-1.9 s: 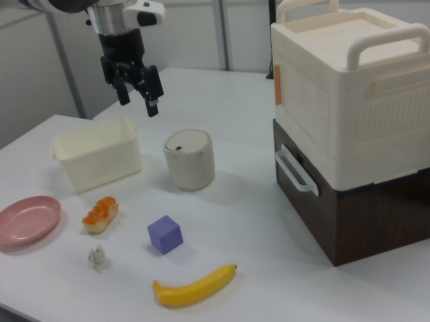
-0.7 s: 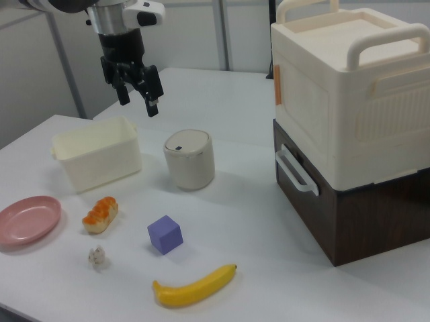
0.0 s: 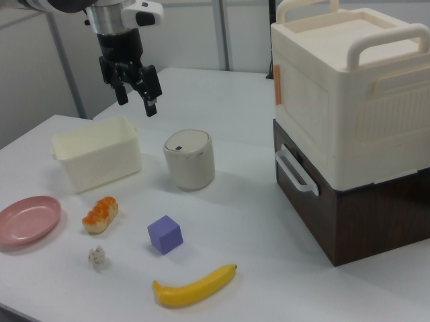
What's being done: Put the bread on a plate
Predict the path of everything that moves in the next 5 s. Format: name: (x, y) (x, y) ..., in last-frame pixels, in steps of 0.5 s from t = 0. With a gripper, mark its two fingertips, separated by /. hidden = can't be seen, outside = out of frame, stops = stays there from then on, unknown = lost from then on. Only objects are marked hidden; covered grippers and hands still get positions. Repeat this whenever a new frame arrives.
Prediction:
gripper: (152, 115)/(126, 105) (146, 118)/(120, 108) (146, 118)/(120, 109) (148, 118)/(122, 109) (145, 120)/(119, 112) (138, 138)/(111, 133) (140, 160)/(111, 159) (125, 169)/(95, 170) (110, 186)/(81, 189) (118, 198)/(90, 203) (114, 207)/(86, 213)

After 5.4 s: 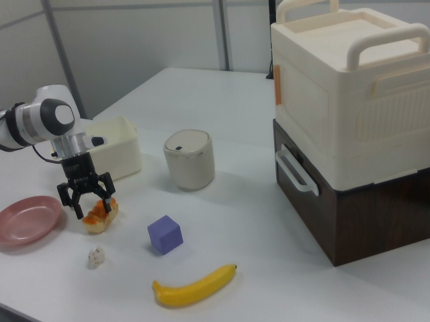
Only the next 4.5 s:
bread with orange topping: (101, 215) (98, 213) (96, 212) (91, 211) (73, 212) (54, 213) (41, 214) stops
gripper: (109, 212)/(83, 219) (103, 220)/(93, 222) (98, 220)/(98, 221) (86, 213)/(86, 213) (55, 196)/(54, 196) (26, 201)/(25, 201) (33, 200)/(17, 205) (39, 188)/(11, 196) (90, 144)/(67, 146) (144, 134)/(119, 124)

